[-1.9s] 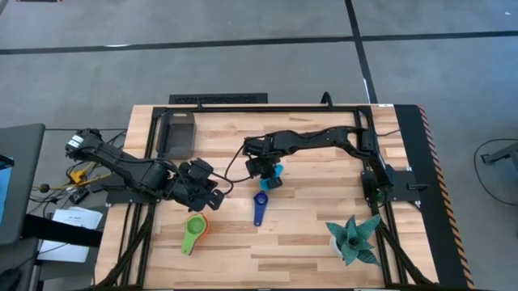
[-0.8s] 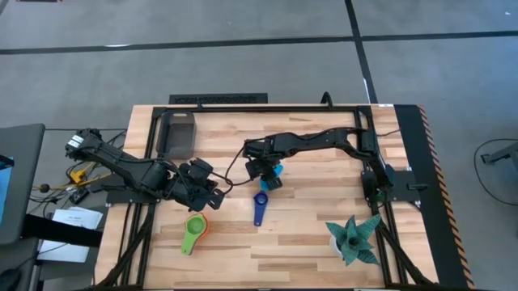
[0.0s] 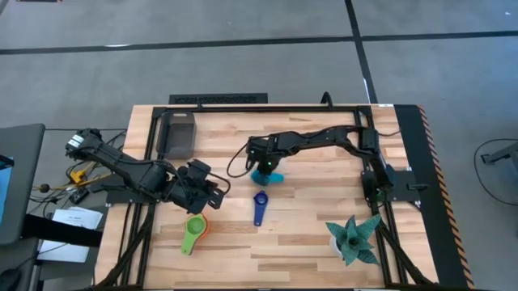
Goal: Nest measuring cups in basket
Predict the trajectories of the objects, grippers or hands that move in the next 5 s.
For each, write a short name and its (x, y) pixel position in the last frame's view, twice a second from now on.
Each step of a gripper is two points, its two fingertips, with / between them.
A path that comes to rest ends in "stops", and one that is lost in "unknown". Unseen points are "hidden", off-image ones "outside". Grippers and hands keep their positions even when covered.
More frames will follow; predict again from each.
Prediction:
light blue measuring cup: (265, 177) (236, 167) (224, 163) (222, 161) (222, 168) (217, 174) (207, 198) (197, 236) (192, 242) (192, 237) (191, 232)
robot's left gripper: (219, 185)/(219, 185) (214, 183)/(215, 184) (221, 178)/(226, 183) (226, 172)/(228, 174) (229, 178)/(229, 178) (223, 187)/(223, 187) (202, 218)/(202, 218) (190, 255)/(190, 255) (184, 255)/(184, 255) (182, 245)/(182, 245) (184, 244)/(184, 244)
robot's right gripper: (260, 174)/(261, 173) (232, 157)/(233, 157) (227, 157)/(228, 157) (225, 155)/(226, 155) (223, 159)/(224, 159) (220, 167)/(223, 166) (214, 185)/(217, 183) (216, 194)/(218, 192) stops

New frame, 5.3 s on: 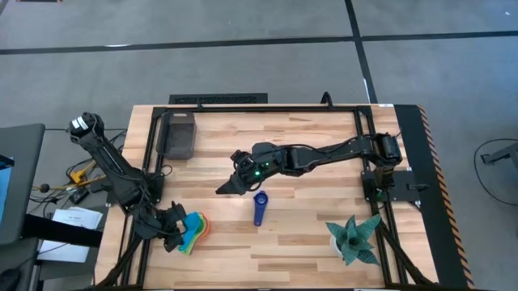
robot's left gripper: (184, 245)/(184, 245) (184, 244)/(184, 246) (182, 240)/(184, 242) (193, 246)/(193, 246) (203, 246)/(203, 246) (194, 244)/(194, 244) (192, 244)/(192, 244) (177, 223)/(177, 223) (181, 233)/(181, 233) (184, 236)/(184, 236) (189, 235)/(189, 235)
robot's right gripper: (216, 192)/(219, 190) (216, 192)/(219, 190) (217, 194)/(219, 192) (220, 186)/(223, 183) (222, 170)/(224, 168) (222, 170)/(224, 168) (223, 171)/(225, 169) (225, 175)/(227, 173) (228, 186)/(230, 184) (228, 186)/(230, 183) (233, 189)/(235, 186)

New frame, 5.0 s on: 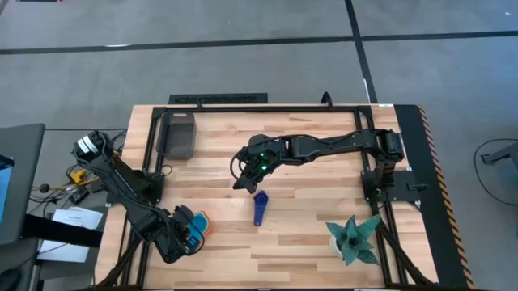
light blue measuring cup: (195, 230) (203, 226) stops
dark blue measuring cup: (260, 208) (260, 208) (260, 208) (260, 208) (260, 208) (260, 208) (260, 207) (260, 203) (253, 189) (246, 173) (246, 171)
robot's left gripper: (189, 235)/(189, 235) (197, 228)/(197, 228) (198, 212)/(198, 212) (204, 191)/(204, 191) (210, 188)/(210, 188) (210, 186)/(210, 186) (210, 185)/(210, 185) (210, 180)/(210, 180) (220, 178)/(221, 178) (236, 172)/(239, 175) (247, 177)/(247, 177)
robot's right gripper: (233, 189)/(235, 186) (245, 187)/(247, 183) (252, 182)/(255, 177) (252, 187)/(258, 179) (254, 198)/(260, 189) (265, 194)/(272, 185) (261, 197)/(268, 189) (265, 198)/(269, 194) (254, 170)/(256, 169) (252, 159)/(254, 158) (251, 159)/(252, 159)

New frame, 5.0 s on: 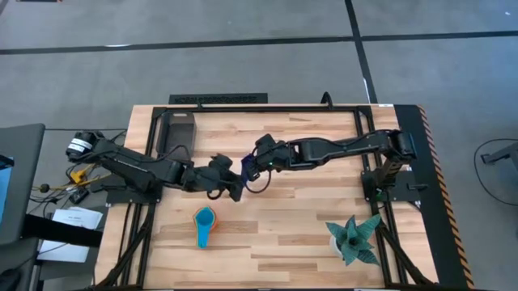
dark blue measuring cup: (246, 171) (226, 189) (210, 207) (204, 224) (205, 227) stops
robot's left gripper: (247, 177)/(247, 177) (225, 191)/(225, 191) (209, 225)/(209, 225) (201, 230)/(201, 230) (200, 231)/(202, 232) (196, 233)/(203, 235) (199, 243)/(211, 246) (200, 242)/(213, 245) (200, 240)/(213, 244) (203, 242)/(214, 247) (196, 244)/(209, 249)
robot's right gripper: (251, 159)/(252, 159) (244, 165)/(248, 161) (235, 175)/(241, 168) (237, 174)/(242, 167) (237, 175)/(242, 168) (237, 175)/(242, 168) (238, 177)/(244, 170) (240, 179)/(246, 171) (240, 206)/(244, 196) (232, 226)/(237, 218) (223, 229)/(227, 222)

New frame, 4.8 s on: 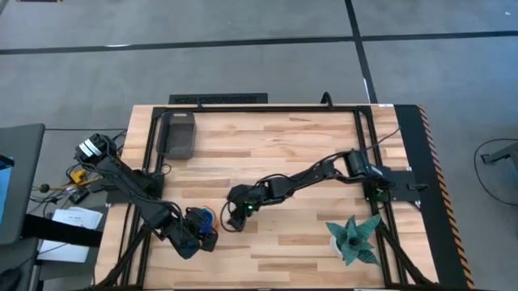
robot's left gripper: (202, 240)/(214, 244) (195, 246)/(207, 252) (189, 252)/(200, 260) (190, 245)/(197, 250) (190, 244)/(190, 244) (196, 250)/(196, 250) (208, 249)/(208, 249) (207, 252)/(207, 252) (203, 256)/(203, 256) (207, 247)/(209, 249) (208, 245)/(211, 246)
robot's right gripper: (227, 224)/(231, 217) (221, 235)/(223, 228) (219, 236)/(220, 230) (217, 234)/(217, 234) (216, 234)/(216, 233) (216, 233)/(216, 233) (218, 235)/(218, 234) (218, 235)/(218, 235) (227, 228)/(227, 227) (220, 229)/(220, 228) (218, 229)/(218, 229)

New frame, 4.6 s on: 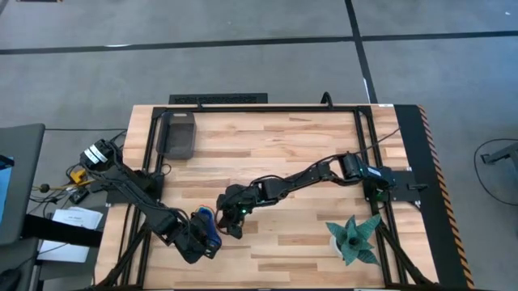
robot's left gripper: (207, 246)/(210, 248) (209, 245)/(212, 247) (212, 246)/(214, 248) (207, 254)/(209, 255) (201, 259)/(206, 261) (204, 262)/(217, 264) (207, 240)/(221, 240) (201, 245)/(215, 244) (200, 245)/(218, 242) (204, 242)/(225, 236) (203, 242)/(224, 237)
robot's right gripper: (217, 228)/(217, 228) (220, 230)/(220, 230) (216, 235)/(216, 235) (219, 231)/(219, 230) (222, 218)/(223, 214) (233, 195)/(234, 191) (243, 170)/(244, 165) (248, 162)/(249, 158) (250, 158)/(251, 153) stops

